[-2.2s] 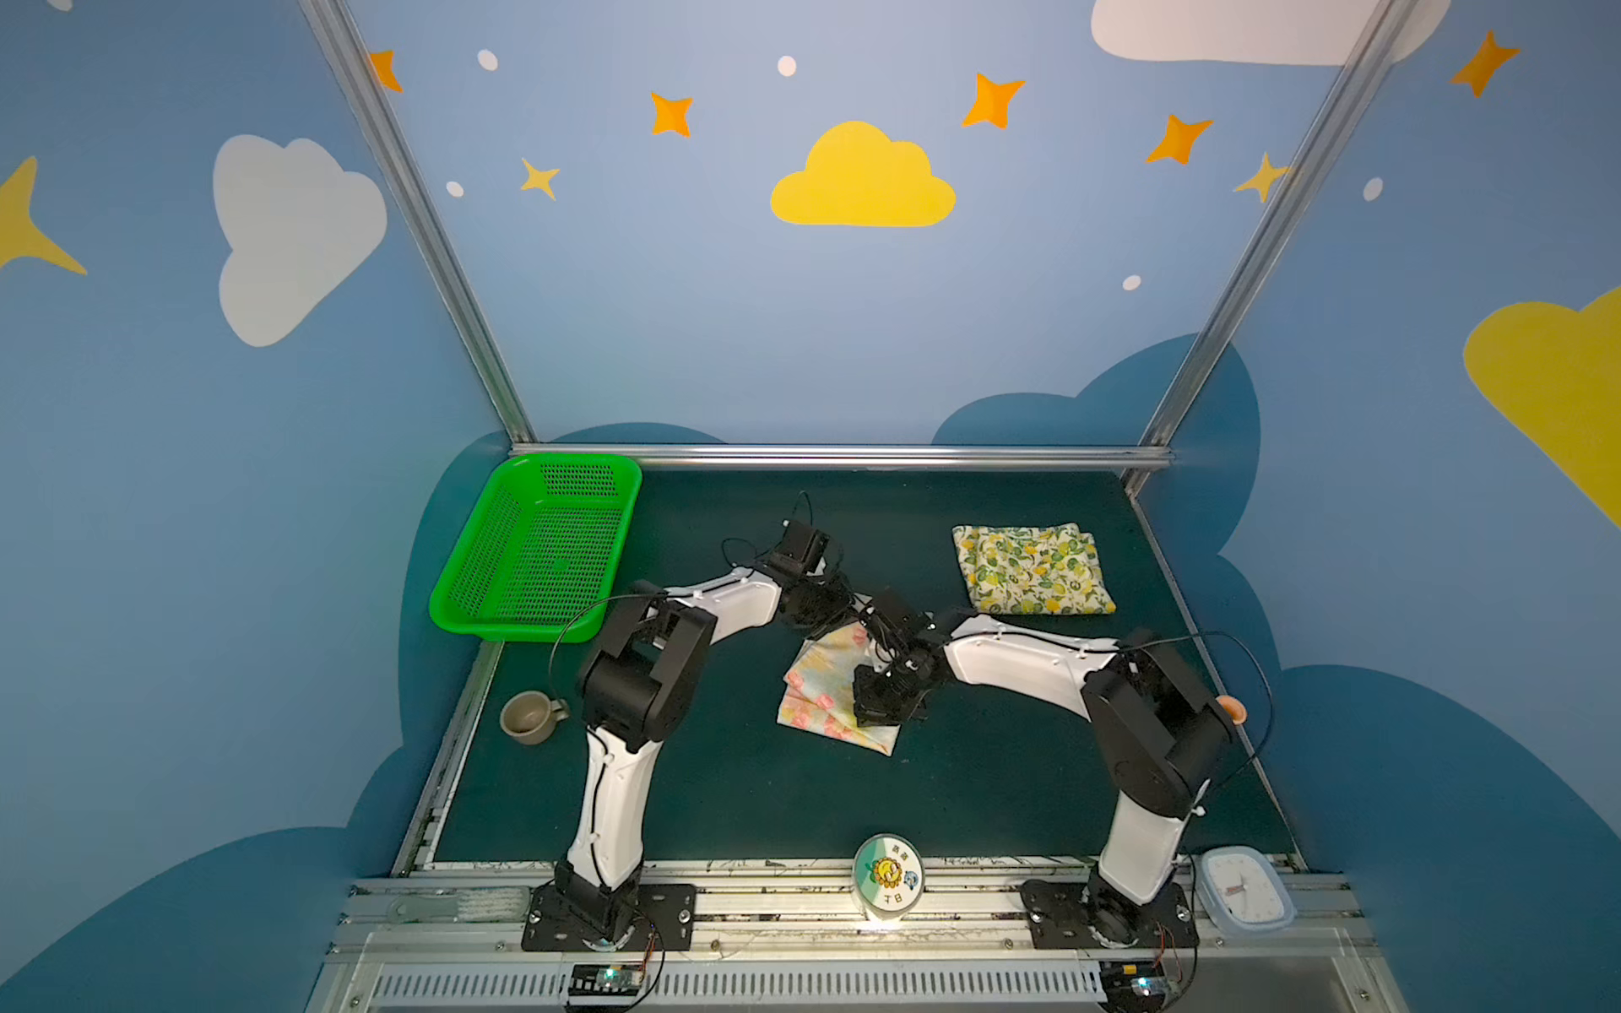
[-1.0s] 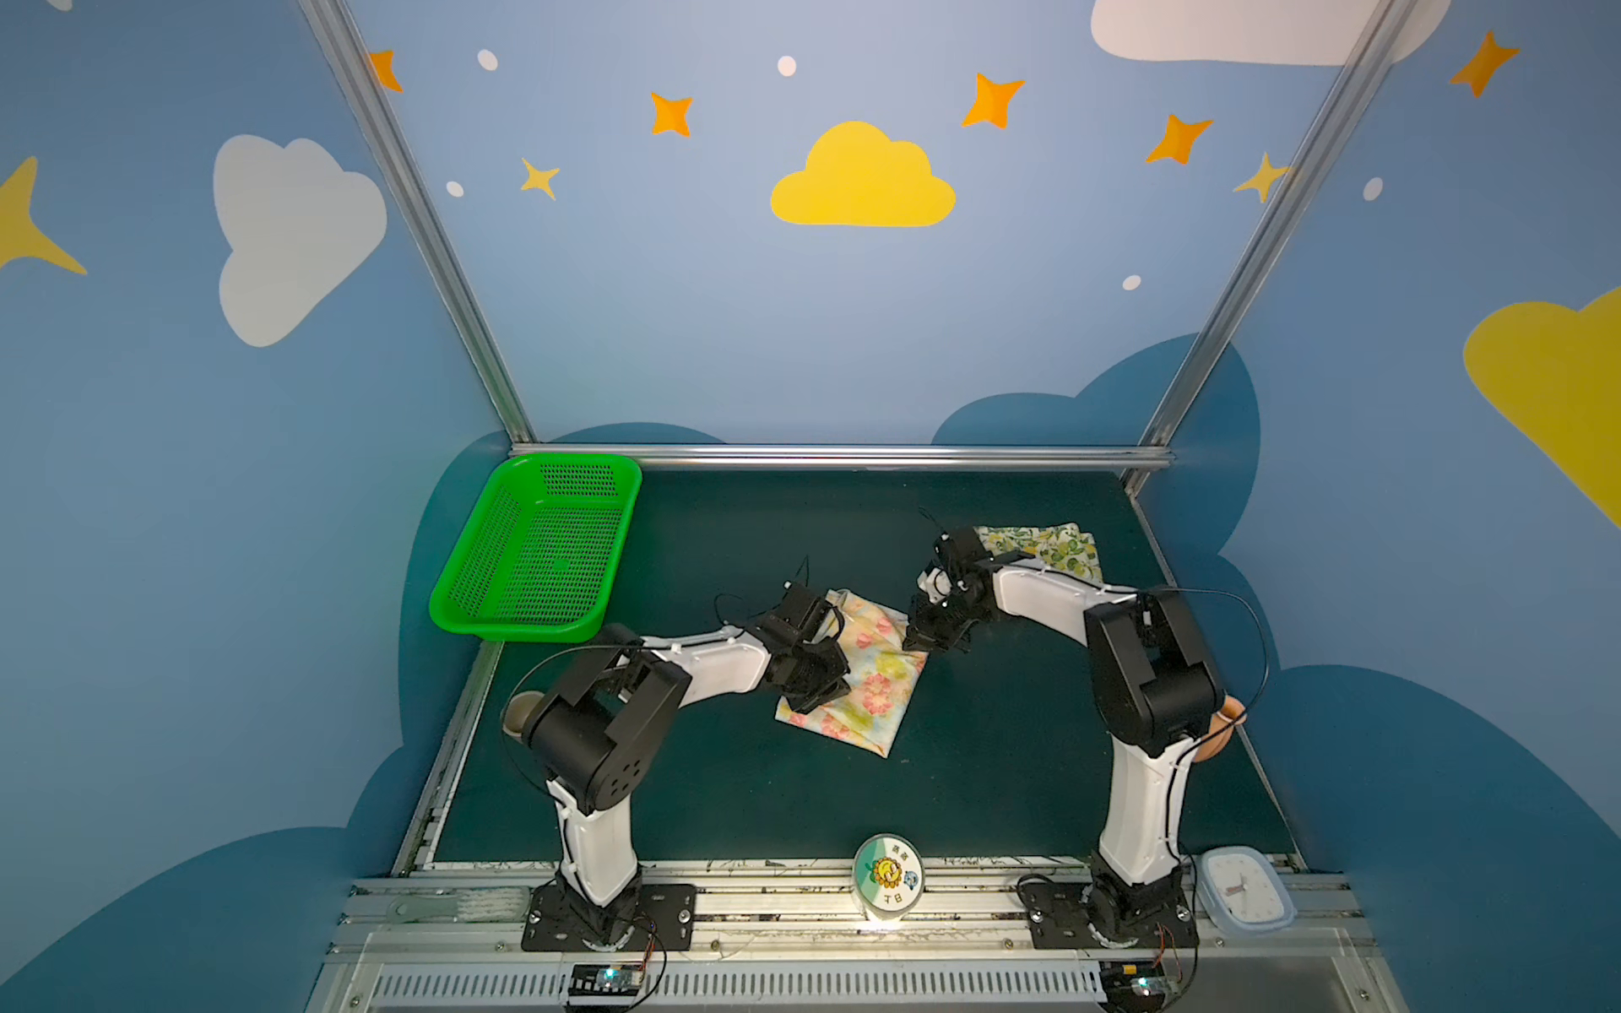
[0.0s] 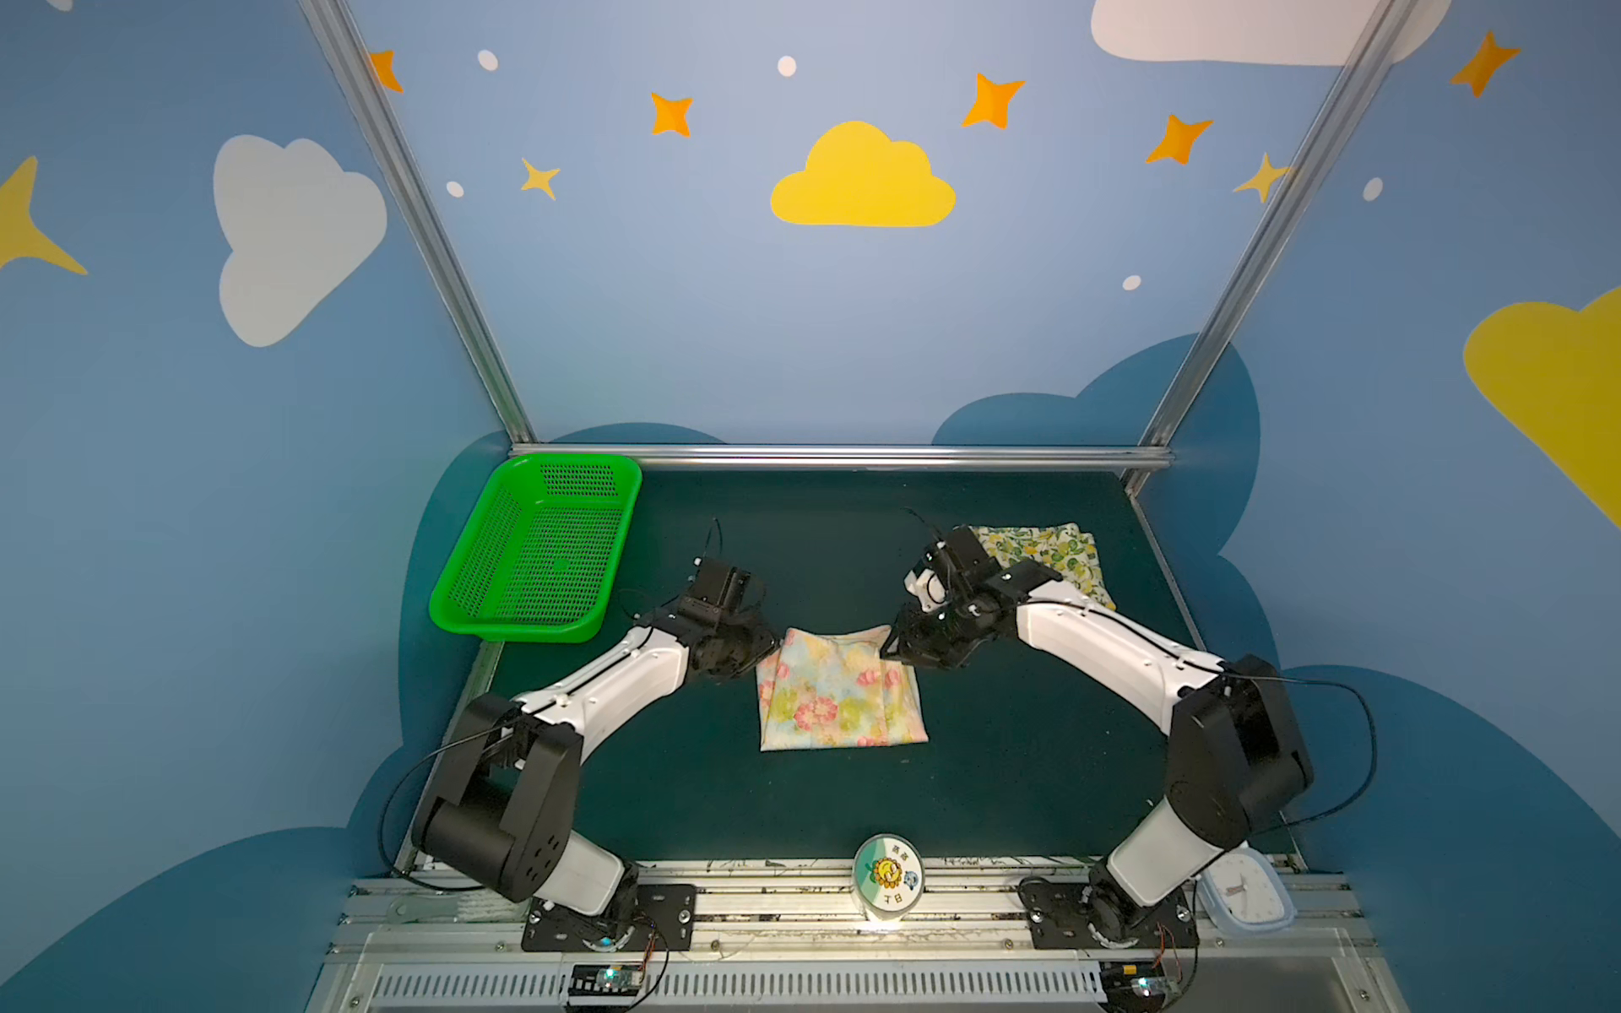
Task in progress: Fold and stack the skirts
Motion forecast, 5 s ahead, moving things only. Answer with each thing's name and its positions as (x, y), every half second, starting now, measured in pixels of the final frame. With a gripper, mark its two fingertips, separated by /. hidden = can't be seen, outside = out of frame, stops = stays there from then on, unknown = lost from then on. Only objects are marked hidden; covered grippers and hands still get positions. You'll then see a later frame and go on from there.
robot's left gripper: (758, 654)/(780, 641) (773, 652)/(793, 640) (788, 643)/(789, 643) (771, 646)/(771, 646) (753, 653)/(770, 643) (831, 652)/(845, 647) (854, 653)/(866, 649) (847, 663)/(858, 660) (858, 688)/(866, 686) stops
robot's right gripper: (882, 651)/(901, 657) (888, 657)/(908, 662) (895, 658)/(902, 660) (902, 658)/(902, 658) (894, 652)/(913, 658) (902, 668)/(920, 677) (888, 707)/(901, 713) (897, 692)/(916, 702) (889, 679)/(912, 693) (871, 675)/(891, 688) (859, 676)/(876, 688)

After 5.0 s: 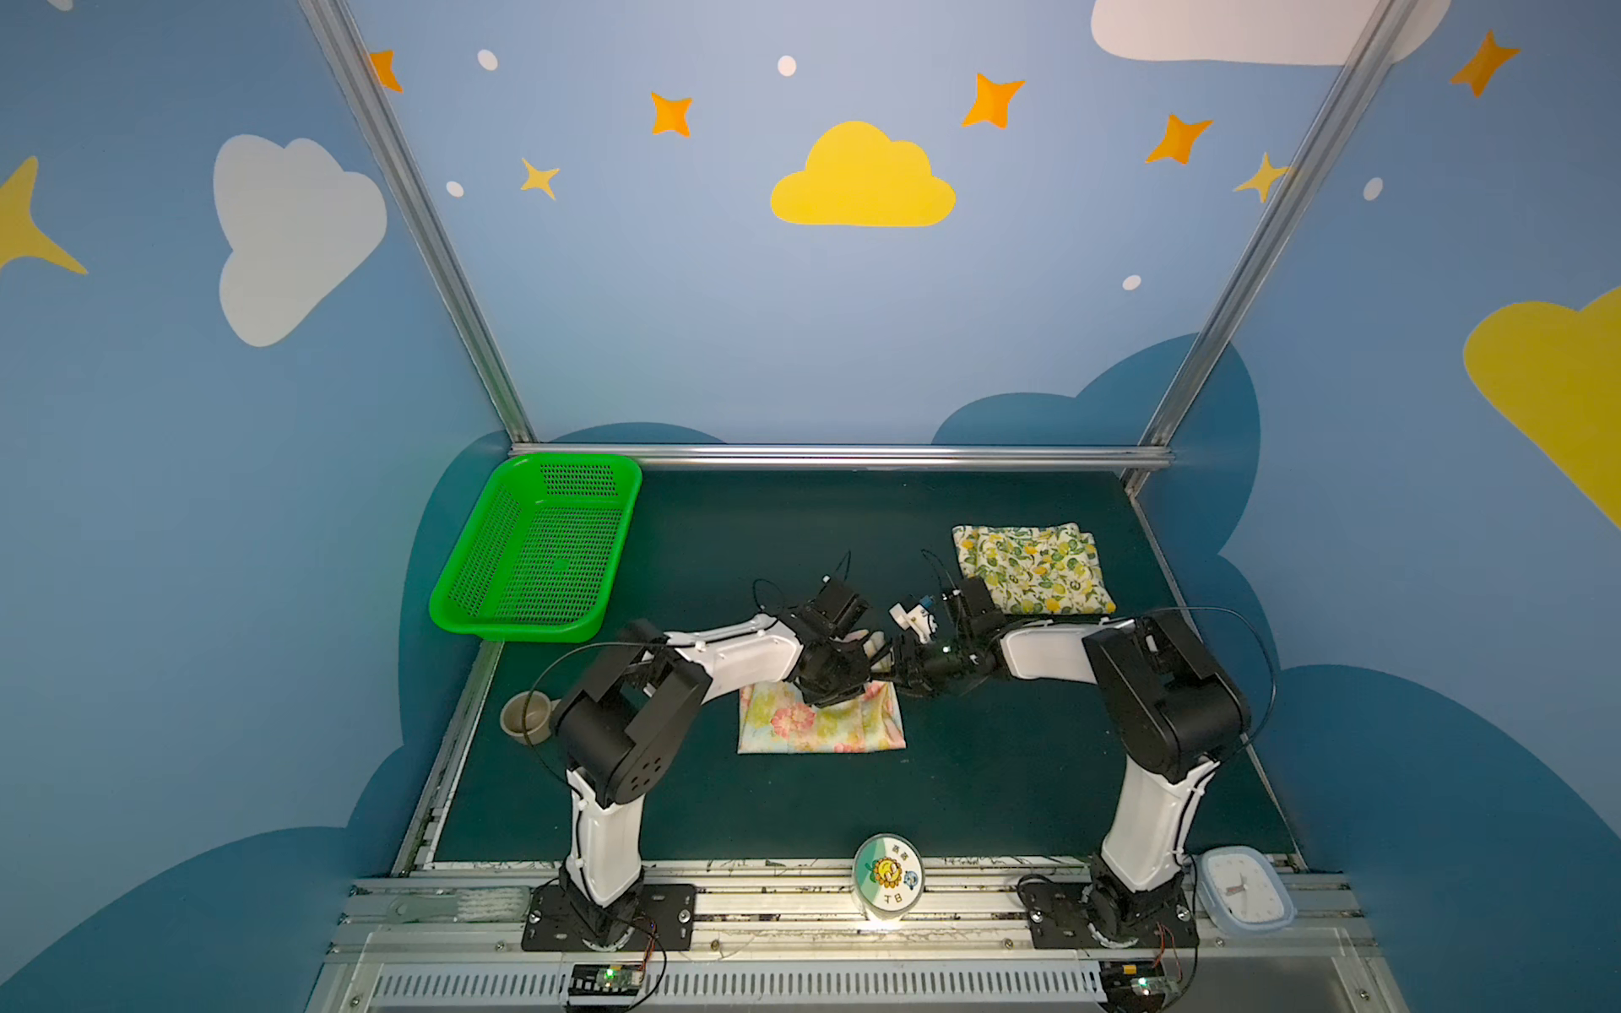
pastel floral skirt: (821, 694) (818, 694) (818, 694) (818, 695) (825, 699) (858, 660) (893, 615) (932, 575) (962, 551) (988, 544) (1016, 540)
robot's left gripper: (857, 694)/(865, 692) (848, 681)/(856, 679) (839, 693)/(846, 691) (840, 692)/(846, 691) (823, 660)/(830, 657) (777, 641)/(784, 636) (760, 635)/(768, 630) (767, 624)/(775, 619) (776, 620)/(783, 616) (781, 616)/(787, 612) (796, 607)/(801, 603)
robot's right gripper: (859, 676)/(876, 688) (858, 679)/(870, 688) (853, 680)/(867, 689) (850, 688)/(856, 691) (860, 695)/(861, 696) (880, 635)/(881, 635) (903, 580)/(904, 581) (937, 548)/(938, 548) (967, 525)/(968, 525) (1001, 512)/(1001, 513) (1040, 520)/(1040, 521)

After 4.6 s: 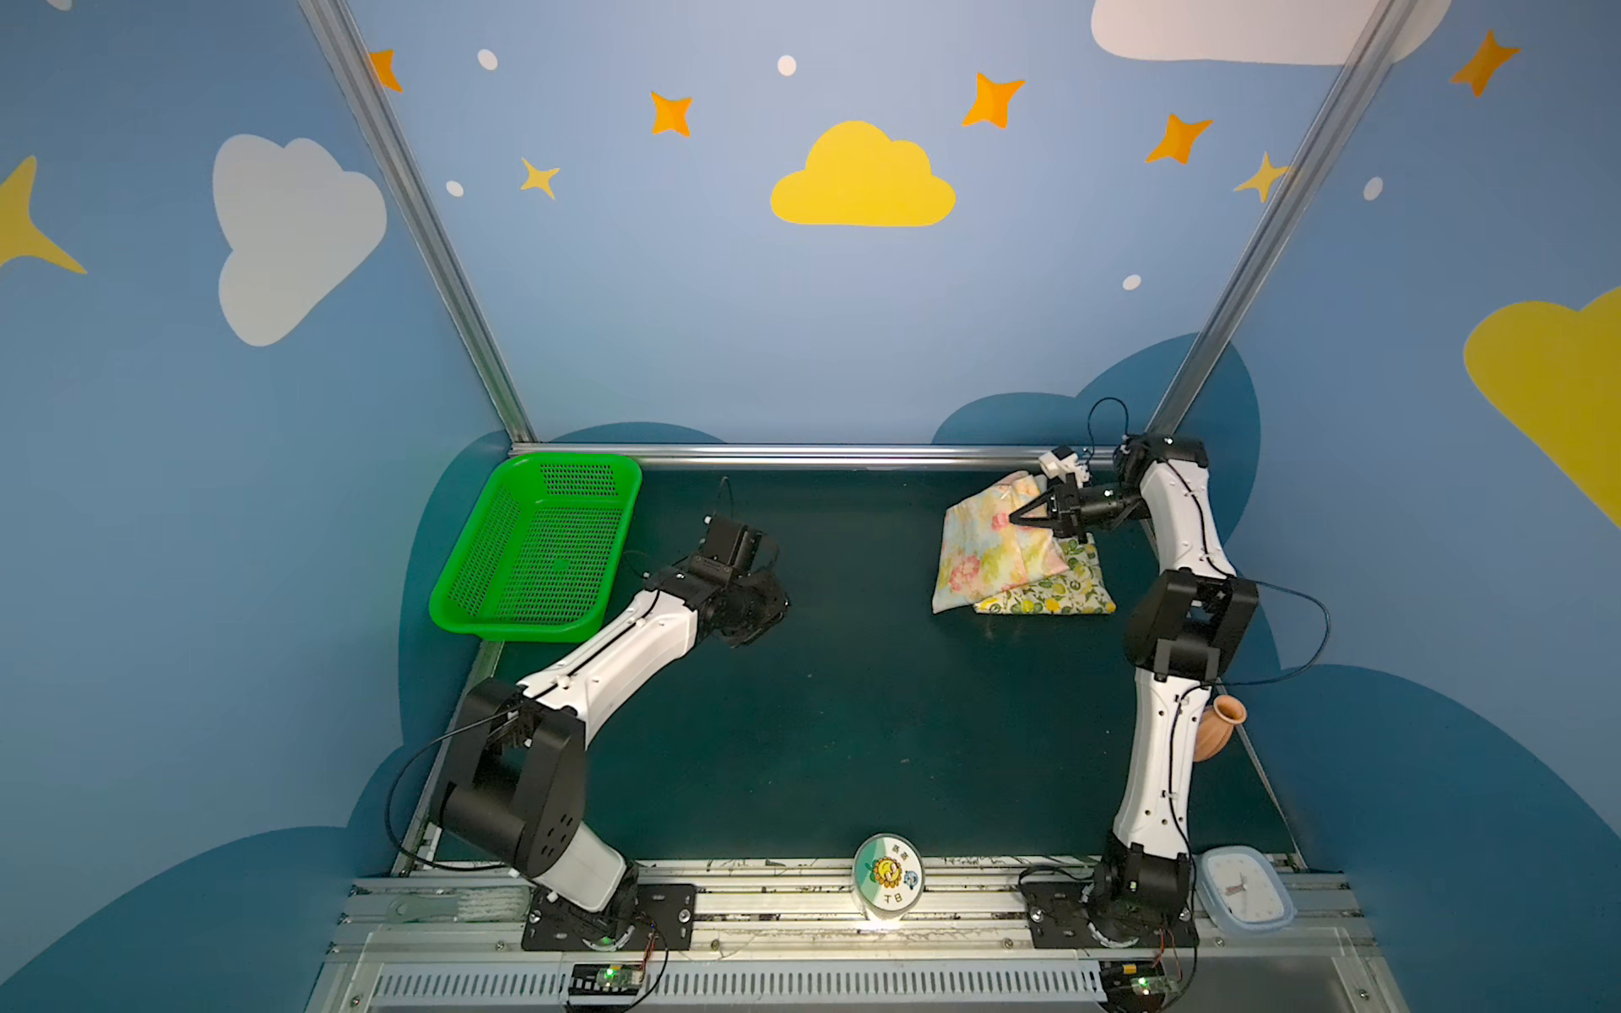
pastel floral skirt: (995, 542) (1023, 539) (1023, 550) stops
robot's left gripper: (783, 614)/(789, 609) (802, 605)/(807, 602) (815, 612)/(820, 610) (820, 613)/(824, 611) (820, 622)/(825, 620) (823, 628)/(827, 626) (795, 604)/(827, 589) (656, 588)/(712, 553) (596, 635)/(660, 609) (581, 646)/(645, 627) (597, 627)/(657, 615)
robot's right gripper: (1013, 519)/(1013, 520) (1044, 519)/(1045, 520) (1049, 531)/(1049, 532) (1061, 532)/(1061, 533) (1065, 542)/(1065, 542) (1065, 545)/(1075, 562) (1112, 506)/(1135, 529) (1087, 557)/(1128, 585) (1045, 617)/(1096, 632) stops

